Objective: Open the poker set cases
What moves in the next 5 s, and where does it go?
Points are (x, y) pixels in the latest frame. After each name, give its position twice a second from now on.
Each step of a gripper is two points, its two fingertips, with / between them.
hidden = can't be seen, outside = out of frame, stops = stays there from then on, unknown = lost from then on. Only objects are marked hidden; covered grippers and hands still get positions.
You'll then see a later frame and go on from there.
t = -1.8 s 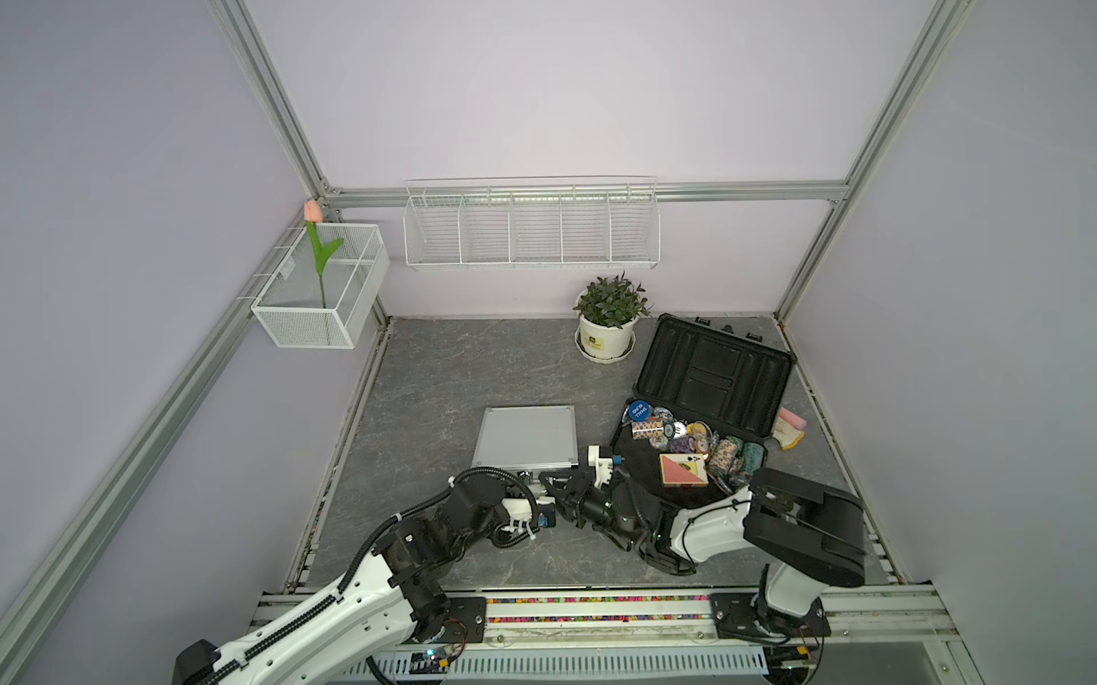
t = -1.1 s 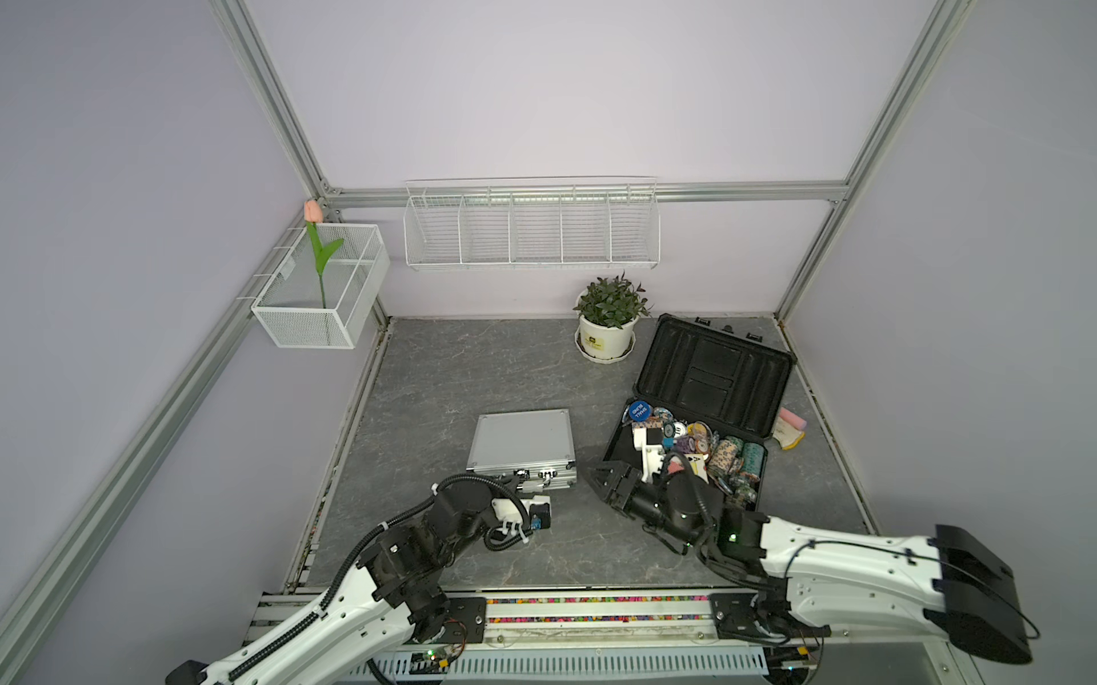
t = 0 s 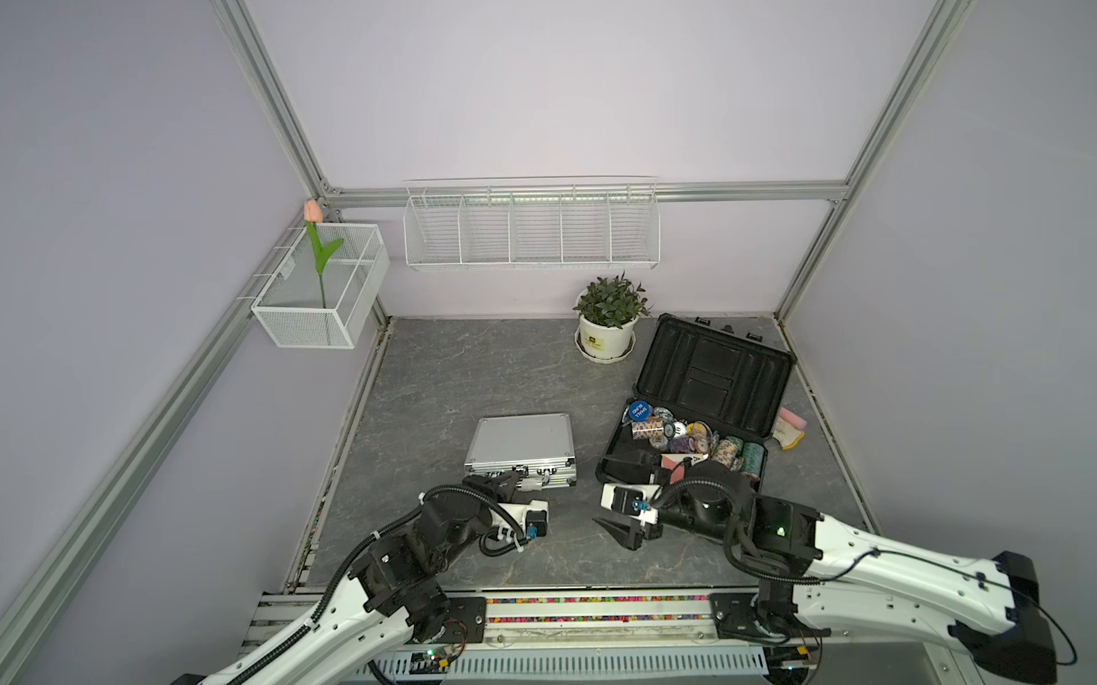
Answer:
silver aluminium poker case: (521, 450) (521, 450) (521, 450) (522, 450) (523, 451) (523, 452) (529, 451) (536, 458) stops
robot's left gripper: (516, 474)/(516, 479) (515, 467)/(515, 472) (514, 468)/(514, 472) (514, 470)/(515, 475) (517, 473)/(517, 478) (516, 472)/(516, 477) (519, 480)/(518, 485) (525, 466)/(525, 471) (532, 445)/(532, 450) (522, 467)/(522, 472) (521, 470)/(521, 475)
robot's right gripper: (594, 516)/(605, 458) (586, 523)/(584, 468) (548, 510)/(546, 458) (526, 500)/(528, 457) (522, 508)/(523, 469) (519, 506)/(520, 476) (533, 526)/(534, 486) (535, 512)/(539, 470) (542, 498)/(547, 453) (539, 485)/(546, 441) (536, 506)/(536, 459)

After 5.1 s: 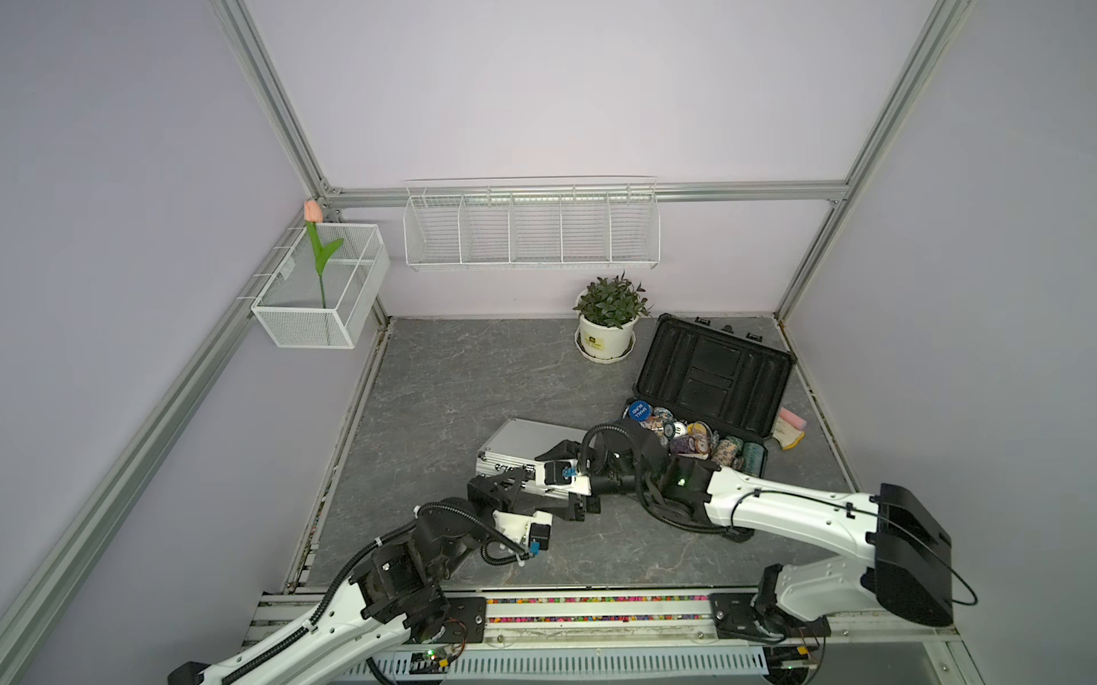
robot's left gripper: (521, 470)/(521, 475) (521, 470)/(521, 474) (521, 470)/(521, 474) (521, 469)/(521, 474) (520, 469)/(520, 474) (520, 469)/(520, 473) (518, 468)/(518, 473) (518, 469)/(518, 473) (511, 482)/(510, 487) (514, 498)/(514, 504) (519, 505)/(518, 511)
robot's right gripper: (536, 508)/(536, 460) (529, 504)/(529, 461) (530, 503)/(530, 464) (529, 497)/(528, 466) (528, 495)/(528, 471) (530, 495)/(529, 479) (533, 509)/(531, 479) (540, 497)/(543, 459) (556, 477)/(568, 440) (565, 465)/(583, 432) (567, 463)/(587, 432)

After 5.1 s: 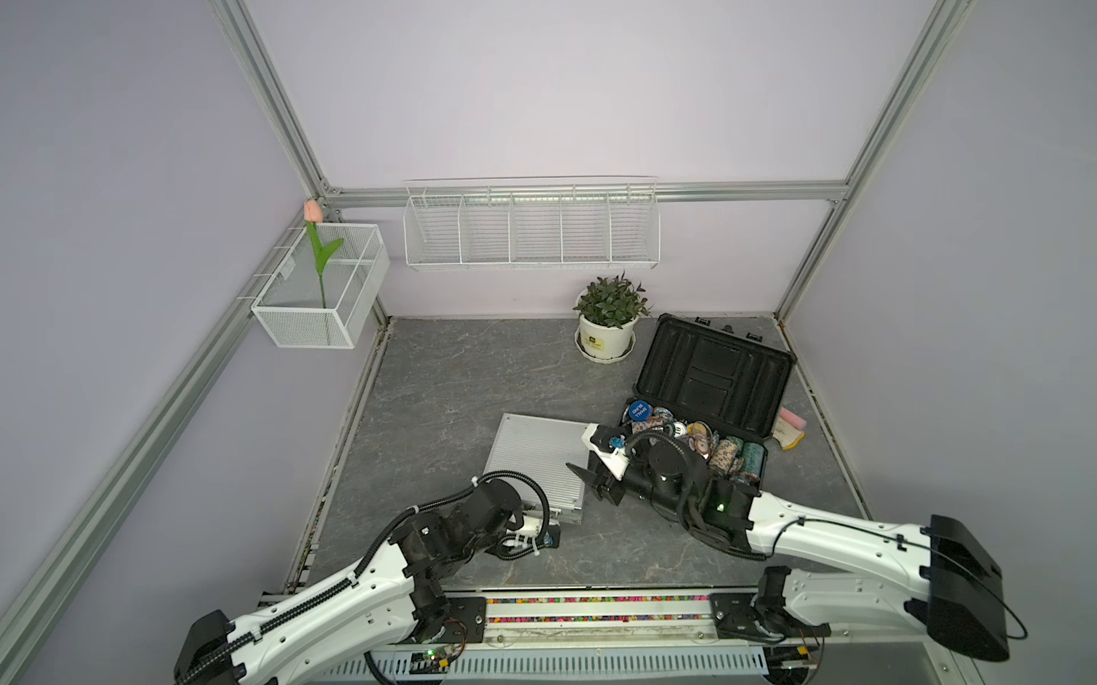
robot's left gripper: (519, 505)/(519, 511) (521, 505)/(521, 510) (523, 503)/(523, 509) (527, 487)/(526, 510) (524, 463)/(531, 491) (487, 413)/(516, 433) (447, 424)/(482, 422) (452, 443)/(485, 435) (456, 456)/(488, 445) (467, 470)/(496, 455) (474, 489)/(501, 473)
robot's right gripper: (567, 464)/(587, 433) (570, 469)/(589, 438) (573, 471)/(592, 441) (578, 466)/(598, 437) (584, 468)/(604, 444) (573, 484)/(594, 468) (581, 486)/(608, 478) (573, 486)/(603, 477) (558, 484)/(590, 475) (570, 487)/(600, 482) (563, 497)/(592, 493)

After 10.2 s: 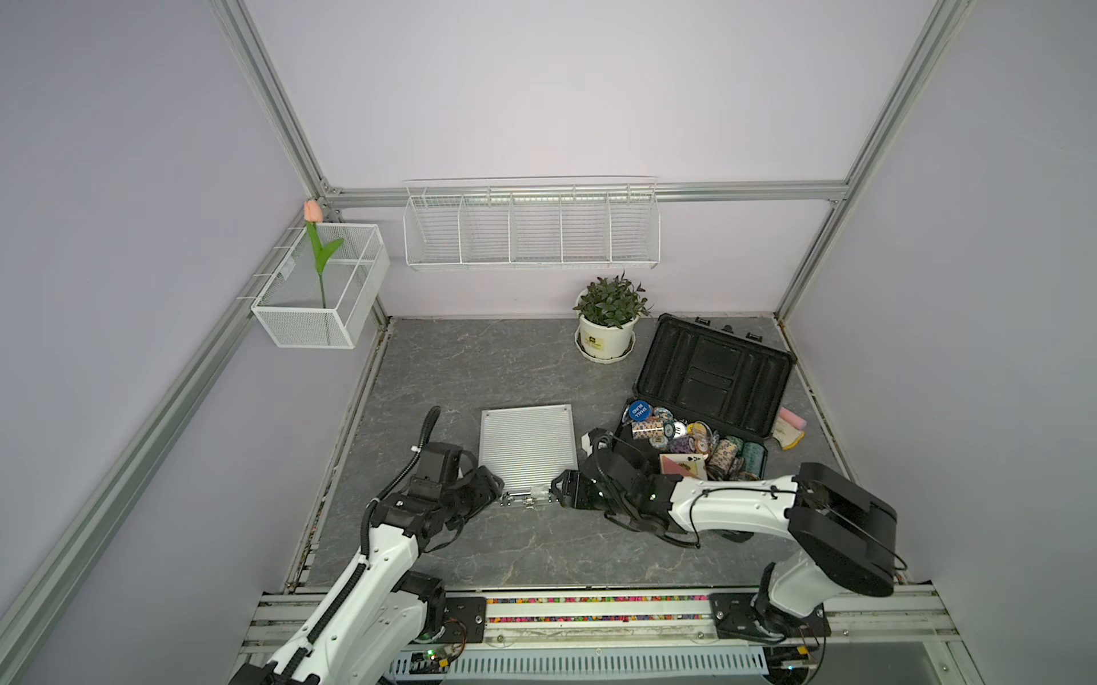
robot's left gripper: (479, 502)/(502, 483) (478, 500)/(501, 481) (478, 499)/(501, 480) (476, 498)/(501, 479) (475, 493)/(501, 473) (467, 475)/(499, 455) (453, 431)/(493, 425) (471, 431)/(494, 471) (486, 446)/(491, 484) (496, 435)/(500, 470) (498, 432)/(501, 465)
robot's right gripper: (552, 484)/(578, 487) (550, 484)/(576, 487) (552, 483)/(575, 487) (553, 482)/(573, 488) (555, 475)/(570, 485) (554, 465)/(567, 475) (557, 455)/(569, 465) (561, 449)/(573, 458) stops

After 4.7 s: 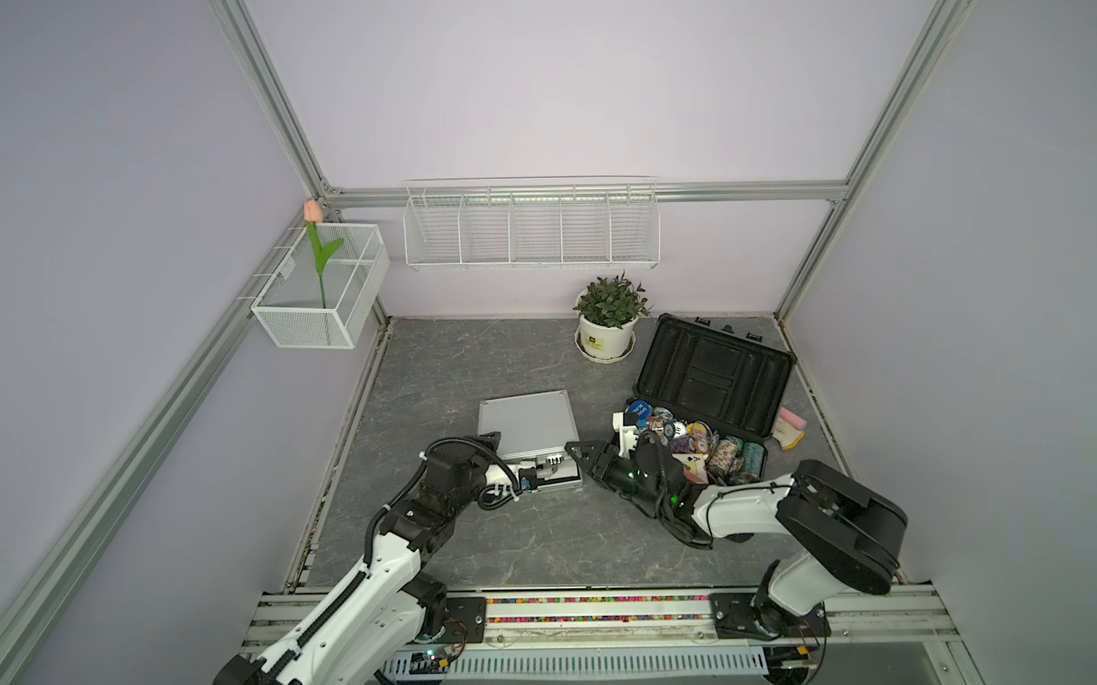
silver aluminium poker case: (530, 444) (530, 442) (530, 442) (530, 442) (530, 441) (530, 441) (530, 440) (532, 439) (529, 432) (525, 424) (523, 414)
robot's left gripper: (497, 434)/(500, 468) (499, 433)/(502, 461) (497, 430)/(501, 452) (497, 429)/(501, 450) (498, 427)/(502, 450) (496, 427)/(501, 450) (497, 425)/(502, 448) (494, 409)/(502, 430) (487, 393)/(500, 412) (472, 380)/(493, 399) (451, 359)/(482, 376)
robot's right gripper: (566, 445)/(575, 454) (565, 442)/(574, 452) (557, 437)/(567, 447) (539, 441)/(548, 450) (538, 438)/(544, 447) (540, 431)/(545, 439) (543, 426)/(547, 433) (564, 419)/(573, 419) (595, 415)/(611, 411) (587, 422)/(608, 416) (579, 421)/(600, 414)

